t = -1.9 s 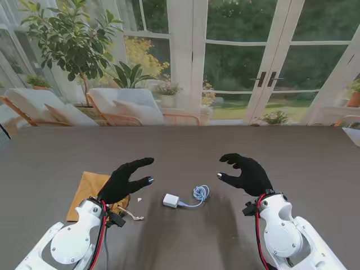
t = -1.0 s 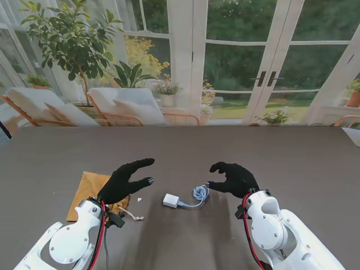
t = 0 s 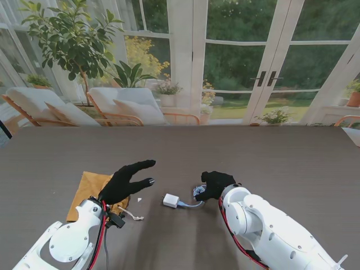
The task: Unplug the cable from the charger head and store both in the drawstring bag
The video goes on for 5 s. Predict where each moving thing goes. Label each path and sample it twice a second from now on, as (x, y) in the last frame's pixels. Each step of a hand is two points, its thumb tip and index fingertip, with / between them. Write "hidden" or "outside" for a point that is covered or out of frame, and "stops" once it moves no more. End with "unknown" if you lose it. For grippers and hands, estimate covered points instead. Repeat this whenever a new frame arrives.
white charger head: (171, 201) (171, 201) (173, 202) (172, 202) (171, 201) (169, 200) (169, 199) (176, 198) (183, 196) (185, 193) (180, 188)
coiled light blue cable: (197, 196) (197, 196) (197, 197) (196, 198) (197, 196) (197, 193) (195, 189) (193, 179) (191, 168) (187, 160) (184, 154)
left hand: (154, 181)/(155, 162) (154, 181)/(155, 163) (155, 182)/(156, 163) (155, 180)/(158, 164) (156, 180)/(158, 164) (156, 179)/(158, 164) (157, 180)/(160, 165) (160, 181)/(162, 166) (168, 183)/(171, 166) (174, 186)/(180, 165) (176, 189)/(185, 166)
right hand: (195, 198)/(202, 181) (195, 201)/(200, 183) (199, 202)/(198, 186) (198, 202)/(197, 188) (197, 198)/(198, 187) (196, 193)/(200, 184) (194, 188)/(199, 180) (189, 179)/(196, 171) (185, 169)/(192, 160) (181, 160)/(188, 152) (178, 155)/(185, 146)

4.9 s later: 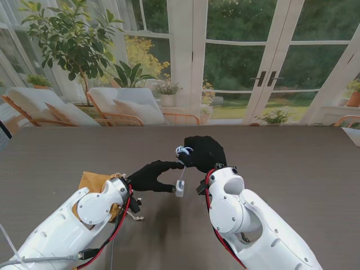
white charger head: (180, 188) (179, 185) (178, 181) (177, 179) (172, 183) (169, 185) (167, 186) (163, 188) (161, 189) (161, 188) (159, 186)
coiled light blue cable: (184, 155) (182, 151) (182, 148) (182, 146) (186, 148) (187, 151) (188, 153) (189, 154) (190, 158) (190, 164) (192, 166)
left hand: (175, 189)/(184, 166) (179, 191)/(191, 167) (183, 189)/(190, 175) (187, 188)/(188, 181) (186, 188)/(182, 182) (185, 190)/(178, 184) (183, 191)/(176, 185) (180, 194)/(173, 186) (178, 195)/(171, 187) (178, 194)/(170, 186) (177, 192)/(169, 183)
right hand: (178, 156)/(186, 147) (176, 152)/(183, 143) (175, 149)/(183, 140) (176, 147)/(183, 138) (181, 146)/(186, 137) (184, 149)/(184, 137) (186, 152)/(184, 138) (189, 152)/(186, 138) (190, 155)/(186, 143) (192, 162)/(187, 150) (196, 163)/(189, 153)

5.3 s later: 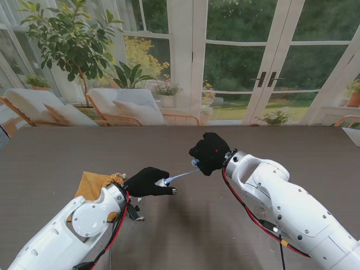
coiled light blue cable: (193, 167) (196, 162) (198, 160) (199, 160) (201, 159) (199, 164) (195, 166) (195, 164) (196, 160) stops
right hand: (197, 164)/(191, 153) (200, 160)/(194, 149) (203, 157)/(197, 148) (206, 156)/(200, 147) (211, 154)/(205, 145) (207, 161)/(202, 152) (201, 166)/(199, 157) (200, 165)/(200, 157) (202, 161)/(205, 152) stops

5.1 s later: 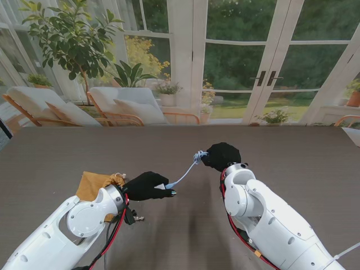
white charger head: (158, 188) (158, 189) (158, 191) (157, 193) (155, 196) (153, 199) (154, 197) (157, 199) (154, 204) stops
coiled light blue cable: (197, 160) (197, 161) (196, 161) (196, 161) (199, 159) (210, 154) (209, 151) (209, 149) (208, 149) stops
left hand: (175, 193)/(168, 183) (175, 193)/(168, 183) (175, 195)/(167, 185) (174, 198)/(166, 187) (172, 200)/(165, 190) (170, 203)/(162, 195) (170, 200)/(165, 194) (172, 200)/(169, 195) (173, 203)/(171, 199) (173, 200)/(176, 193) (173, 193)/(178, 183)
right hand: (202, 159)/(208, 151) (203, 159)/(208, 151) (203, 158)/(210, 150) (203, 157)/(211, 149) (206, 154)/(214, 147) (212, 149)/(219, 142) (211, 146)/(217, 139) (211, 145)/(217, 138) (210, 145)/(216, 138) stops

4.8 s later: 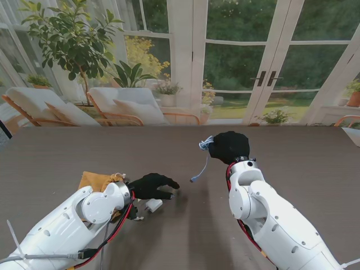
left hand: (174, 196)/(179, 187) (172, 187)/(177, 175) (137, 179)/(132, 172) (115, 187)/(100, 183) (108, 194)/(90, 189) (108, 194)/(89, 189) (109, 194)/(93, 189) (111, 194)/(99, 190) (114, 194)/(106, 191) (115, 193)/(108, 190) (112, 184)/(105, 180)

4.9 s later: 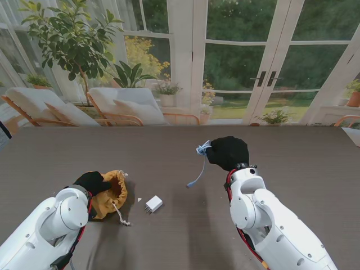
coiled light blue cable: (203, 155) (201, 154) (197, 146) (193, 138) (188, 130) (183, 128) (180, 128) (177, 135) (177, 145) (174, 153) (170, 160)
mustard drawstring bag: (101, 195) (106, 190) (119, 182) (132, 174) (145, 166) (153, 166) (160, 166) (164, 165) stops
left hand: (111, 186)/(104, 182) (116, 177)/(107, 173) (128, 168)/(119, 165) (140, 160)/(131, 157) (151, 152)/(143, 149) (160, 152)/(151, 149) (167, 153)/(158, 149) (171, 152)/(162, 148) (171, 150)/(163, 146) stops
right hand: (206, 150)/(211, 143) (204, 148)/(209, 141) (200, 140)/(206, 133) (196, 132)/(202, 124) (192, 124)/(199, 116) (186, 122)/(192, 114) (182, 123)/(189, 114) (180, 130)/(186, 121) (179, 141)/(184, 132) (176, 151)/(181, 141) (173, 159)/(177, 150)

